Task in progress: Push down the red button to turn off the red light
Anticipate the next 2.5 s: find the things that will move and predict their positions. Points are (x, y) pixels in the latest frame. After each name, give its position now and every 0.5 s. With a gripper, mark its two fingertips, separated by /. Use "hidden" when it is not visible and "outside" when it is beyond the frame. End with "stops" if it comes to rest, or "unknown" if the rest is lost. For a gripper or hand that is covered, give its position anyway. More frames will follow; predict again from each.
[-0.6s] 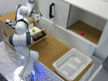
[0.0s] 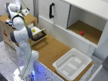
gripper: (16, 16)/(13, 19) (14, 15)/(11, 19) (15, 16)/(11, 20) (14, 17)/(9, 20) (11, 15)/(7, 19) (11, 14)/(7, 17)

